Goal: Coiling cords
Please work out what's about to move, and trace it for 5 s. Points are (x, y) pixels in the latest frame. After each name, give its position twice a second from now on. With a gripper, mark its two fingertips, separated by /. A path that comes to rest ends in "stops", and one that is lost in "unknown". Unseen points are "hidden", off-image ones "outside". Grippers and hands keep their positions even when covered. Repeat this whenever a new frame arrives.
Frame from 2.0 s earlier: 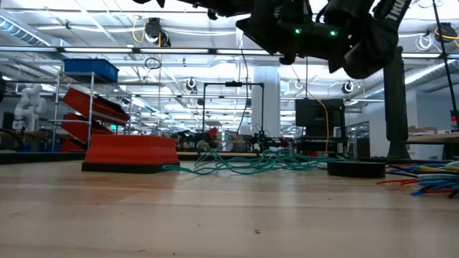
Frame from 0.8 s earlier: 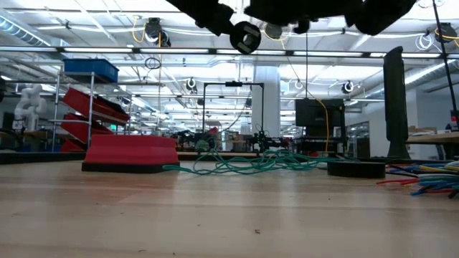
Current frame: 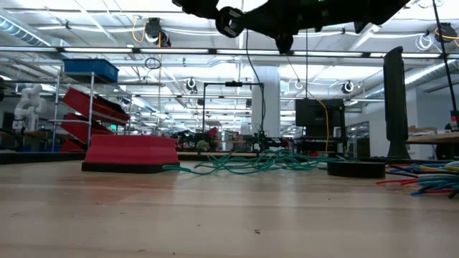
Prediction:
small black spool with white label: (230, 22) (225, 37) (226, 38) (225, 41) (224, 47) (234, 42) (245, 31) (247, 29) (243, 36) (238, 44) (236, 48)
robot's left gripper: (220, 19)/(220, 19) (214, 35)/(214, 35) (219, 32)/(219, 32) (213, 35)/(213, 35) (218, 41)/(218, 41) (227, 36)/(227, 36) (235, 28)/(235, 28) (237, 26)/(237, 26) (231, 36)/(231, 36) (224, 47)/(224, 47) (227, 43)/(227, 43)
robot's right gripper: (238, 21)/(238, 21) (252, 0)/(252, 0) (268, 68)/(268, 68) (264, 84)/(267, 85) (246, 54)/(252, 57) (228, 41)/(235, 46) (230, 46)/(237, 50) (230, 45)/(235, 48) (228, 36)/(228, 36) (250, 45)/(250, 45) (244, 79)/(244, 79)

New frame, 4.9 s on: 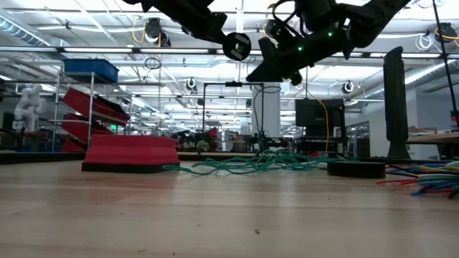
small black spool with white label: (237, 46) (228, 61) (219, 82) (209, 98) (199, 112) (196, 122) (186, 141) (180, 144) (175, 147) (172, 148) (171, 148)
robot's left gripper: (227, 43)/(227, 43) (219, 57)/(219, 57) (210, 80)/(210, 80) (203, 92)/(203, 92) (192, 108)/(192, 108) (189, 118)/(189, 118) (181, 134)/(181, 134) (180, 142)/(177, 150) (182, 126)/(178, 139) (180, 100)/(180, 111) (190, 100)/(192, 105)
robot's right gripper: (247, 79)/(247, 79) (230, 65)/(230, 65) (244, 45)/(244, 45) (267, 101)/(267, 101) (273, 111)/(273, 111) (274, 129)/(275, 129) (276, 132)/(281, 134) (282, 127)/(286, 130) (304, 127)/(306, 129) (327, 121)/(326, 124) (347, 140)/(342, 138)

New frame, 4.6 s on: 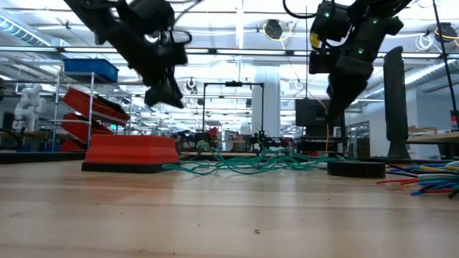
thin green wire: (255, 161) (255, 161) (255, 161) (255, 161) (255, 161) (255, 161) (273, 158) (278, 159) (276, 161) stops
plain black spool: hidden hidden hidden hidden hidden (360, 118) (346, 34) (344, 24) (335, 38) (325, 51) (324, 58)
thick white cable: (321, 166) (321, 166) (321, 166) (321, 166) (336, 155) (351, 143) (350, 91) (353, 84) (350, 90) (346, 95) (347, 97)
robot's left gripper: (183, 96)/(183, 106) (192, 100)/(195, 104) (233, 79)/(234, 76) (256, 93)/(258, 90) (257, 90)/(259, 87) (256, 91)/(258, 89) (257, 88)/(260, 86) (266, 47)/(272, 37) (286, 59)/(291, 50) (298, 53)/(300, 46) (298, 55)/(300, 48)
robot's right gripper: (331, 122)/(330, 124) (344, 141)/(339, 138) (340, 151)/(336, 146) (335, 162)/(334, 156) (342, 145)/(342, 145) (351, 107)/(351, 107) (336, 19)/(336, 20) (337, 13)/(337, 13) (318, 37)/(318, 37) (314, 44)/(314, 44) (308, 44)/(308, 44)

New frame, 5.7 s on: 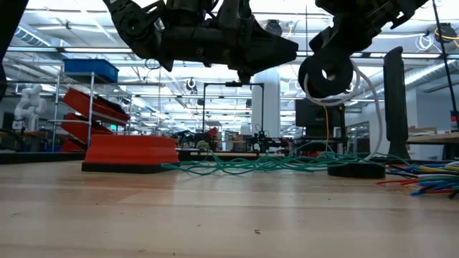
thin green wire: (274, 162) (274, 162) (267, 157) (264, 153) (264, 153) (265, 154) (265, 154) (266, 153) (262, 154) (262, 158) (263, 161)
plain black spool: (326, 75) (307, 74) (296, 19) (280, 0) hidden hidden hidden (293, 36) (306, 21) hidden (316, 25)
thick white cable: (349, 102) (337, 100) (314, 75) (301, 66) (302, 67) (303, 68) (305, 71) (305, 80) (287, 65) (291, 61) (289, 64)
robot's left gripper: (295, 57)/(296, 50) (288, 66)/(291, 61) (259, 28)/(262, 23) (288, 38)/(293, 34) (291, 36)/(303, 31) (300, 38)/(307, 35) (307, 39)/(307, 38) (306, 23)/(306, 23) (276, 23)/(276, 23) (285, 61)/(285, 61) (299, 27)/(299, 27)
robot's right gripper: (314, 65)/(314, 65) (299, 64)/(299, 64) (297, 9)/(297, 9) outside outside outside outside (295, 29)/(295, 29) (308, 13)/(308, 13) outside (314, 3)/(314, 3)

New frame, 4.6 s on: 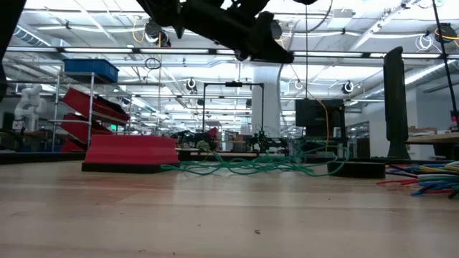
plain black spool: hidden (316, 25) (321, 15) (326, 7) (333, 9) (348, 5) (356, 1) (353, 4) (341, 18) (329, 32) (328, 38)
thick white cable: (293, 61) (287, 65) (267, 68) (301, 76) (346, 90) (366, 93) (372, 90) (371, 92) (363, 98) (354, 105) (353, 107)
robot's left gripper: (291, 60)/(291, 60) (292, 19)/(292, 19) (251, 23)/(251, 23) (251, 75)/(252, 75) (258, 68)/(263, 69) (282, 31)/(280, 23) (292, 25)/(290, 21) (293, 30)/(293, 28) (298, 19)/(298, 16) (303, 32)/(304, 29) (308, 40)/(310, 37)
robot's right gripper: outside (316, 10)/(316, 10) (325, 10)/(325, 10) outside outside outside outside outside (337, 1)/(337, 1) (319, 23)/(319, 23) (320, 24)/(320, 24)

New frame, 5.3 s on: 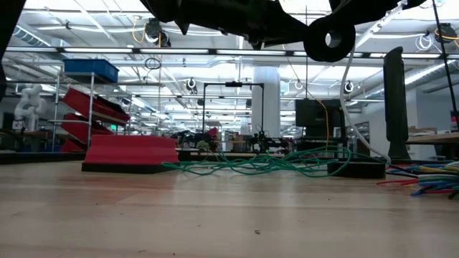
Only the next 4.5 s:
plain black spool: (329, 39) (327, 38) (318, 38) (312, 35) (311, 29) (310, 28) (308, 29) (310, 22) (309, 22) (305, 44)
thick white cable: (353, 108) (353, 107) (353, 107) (352, 106) (351, 104) (349, 102) (348, 101) (347, 99) (339, 100) (324, 105)
robot's left gripper: (309, 37)/(311, 35) (308, 38)/(308, 37) (299, 44)/(299, 44) (295, 37)/(295, 37) (296, 27)/(296, 27) (293, 32)/(293, 32) (293, 26)/(293, 26) (296, 22)/(296, 22) (292, 21)/(292, 21) (293, 47)/(293, 47)
robot's right gripper: (322, 28)/(322, 28) (321, 27)/(321, 27) (329, 31)/(330, 32) (330, 63)/(333, 64) (330, 71)/(333, 72) (332, 69)/(334, 70) (331, 71)/(333, 74) (328, 81)/(332, 84) (315, 75)/(316, 75) (279, 49)/(279, 49)

